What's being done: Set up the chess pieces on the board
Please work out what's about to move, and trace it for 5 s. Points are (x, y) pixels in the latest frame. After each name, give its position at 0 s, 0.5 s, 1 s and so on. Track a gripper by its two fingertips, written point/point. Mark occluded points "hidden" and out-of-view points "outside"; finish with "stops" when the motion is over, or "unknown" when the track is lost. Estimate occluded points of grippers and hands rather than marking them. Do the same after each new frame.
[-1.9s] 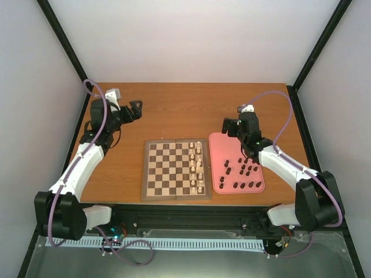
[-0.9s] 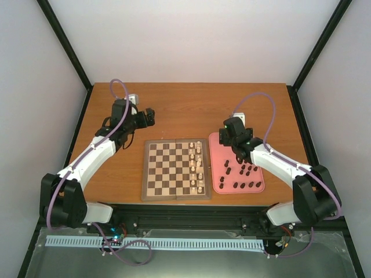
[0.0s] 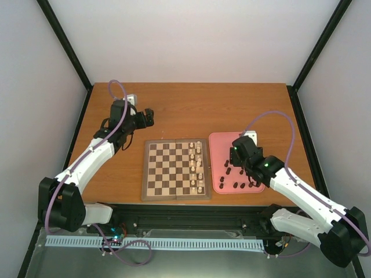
robot's left gripper: (134, 115)/(154, 113) (134, 117)/(154, 114) (136, 117)/(155, 115) (136, 117)/(155, 115) (136, 119)/(156, 117) (136, 119)/(156, 117) (136, 119)/(156, 117) (136, 119)/(156, 117) (136, 119)/(155, 116) (130, 118)/(150, 114) (106, 121)/(125, 112)
robot's right gripper: (234, 151)/(252, 151) (223, 152)/(240, 149) (220, 155)/(233, 152) (221, 159)/(232, 156) (222, 160)/(231, 157) (223, 160)/(231, 159) (224, 162)/(230, 160) (227, 161)/(229, 161) (224, 147)/(226, 146) (195, 128)/(197, 127) (160, 142)/(161, 140)

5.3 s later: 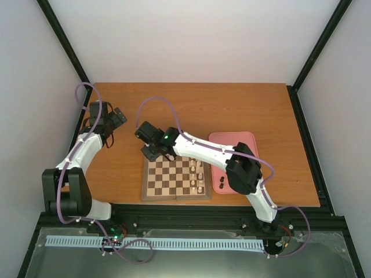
robot's left gripper: (104, 126)/(121, 115) (104, 125)/(121, 114) (104, 126)/(121, 114) (105, 126)/(122, 114) (105, 127)/(122, 116) (105, 127)/(122, 116) (105, 127)/(122, 115) (105, 127)/(122, 115) (106, 126)/(122, 115) (108, 126)/(125, 115) (114, 124)/(132, 115)
robot's right gripper: (150, 151)/(152, 149) (149, 148)/(151, 146) (154, 157)/(155, 155) (149, 161)/(151, 160) (149, 161)/(151, 160) (149, 162)/(151, 160) (149, 163)/(151, 161) (148, 166)/(155, 159) (150, 157)/(162, 145) (203, 146)/(220, 140) (224, 160)/(239, 159)

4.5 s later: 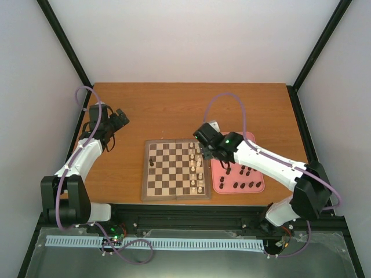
robot's left gripper: (108, 125)/(125, 115) (114, 124)/(133, 115) stops
robot's right gripper: (206, 148)/(222, 143) (224, 160)/(239, 159) (221, 164)/(235, 163) (222, 166)/(234, 165) (221, 163)/(233, 162) (211, 170)/(221, 167) (215, 176)/(224, 174) (217, 178)/(226, 175) (219, 178)/(226, 176) stops

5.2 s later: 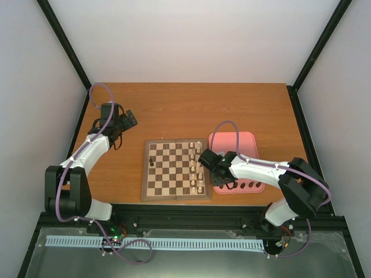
robot's right gripper: (222, 178)/(225, 177) (219, 174)/(222, 173) (203, 151)/(206, 150) (169, 137)/(171, 136) (151, 139)/(153, 138) (152, 145)/(154, 144) (152, 146)/(154, 144) (152, 146)/(154, 145) (151, 146)/(156, 143) (150, 148)/(155, 144) (152, 149)/(158, 145)

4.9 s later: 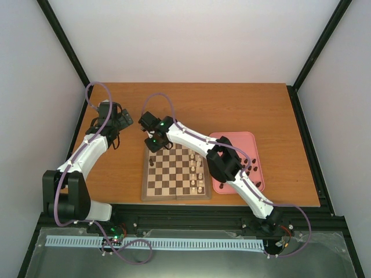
robot's right gripper: (152, 149)/(158, 145) (151, 151)/(157, 147) (150, 152)/(157, 148) (149, 151)/(155, 147) (148, 151)/(157, 145) (149, 139)/(165, 128) (198, 142)/(219, 134) (228, 172)/(244, 170) (230, 181)/(245, 180) (230, 180)/(242, 179) (239, 179)/(251, 181)

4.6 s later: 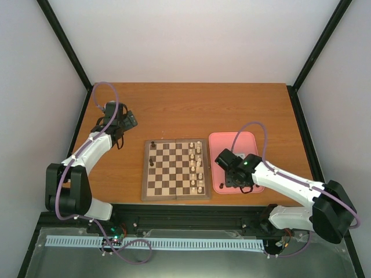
robot's right gripper: (231, 180)/(243, 179) (243, 178)/(254, 180) (255, 173)/(263, 178) (256, 177)/(264, 182) (257, 181)/(264, 185) (257, 180)/(263, 184) (257, 182)/(262, 185) (259, 182)/(260, 183) (259, 171)/(261, 171) (222, 137)/(223, 138) (166, 139)/(168, 139)

